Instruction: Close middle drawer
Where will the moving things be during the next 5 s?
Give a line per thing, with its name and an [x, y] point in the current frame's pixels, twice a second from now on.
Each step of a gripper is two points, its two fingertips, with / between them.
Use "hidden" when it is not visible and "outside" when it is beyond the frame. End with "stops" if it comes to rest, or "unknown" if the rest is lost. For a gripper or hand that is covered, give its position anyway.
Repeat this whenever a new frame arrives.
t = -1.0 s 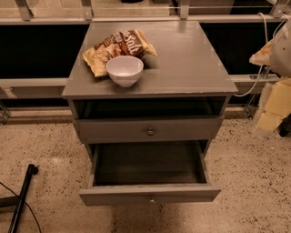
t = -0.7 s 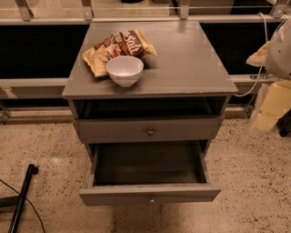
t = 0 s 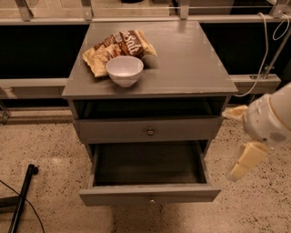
gray drawer with round knob: [150, 173] [150, 173] [150, 173] [150, 173] [150, 173] [150, 173] [150, 173] [150, 167] [150, 165] [150, 165] [149, 162]
robot gripper: [223, 114]/[231, 178] [215, 133]/[217, 189] [210, 133]/[212, 187] [199, 164]/[201, 207] [189, 200]/[191, 218] [183, 210]/[183, 215] [171, 211]/[171, 213] [166, 203]/[166, 205] [165, 200]/[165, 203] [163, 193]/[163, 196] [161, 183]/[161, 186]

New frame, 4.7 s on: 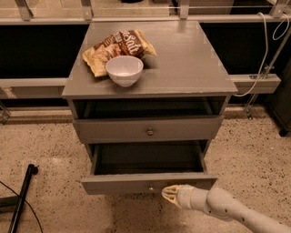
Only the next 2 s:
gray drawer with round knob: [150, 165] [149, 160] [149, 156] [149, 151] [149, 147]
robot gripper: [162, 191]/[162, 194] [161, 179]/[161, 182] [159, 167]/[159, 170] [158, 158]/[158, 161] [159, 156]/[159, 158]

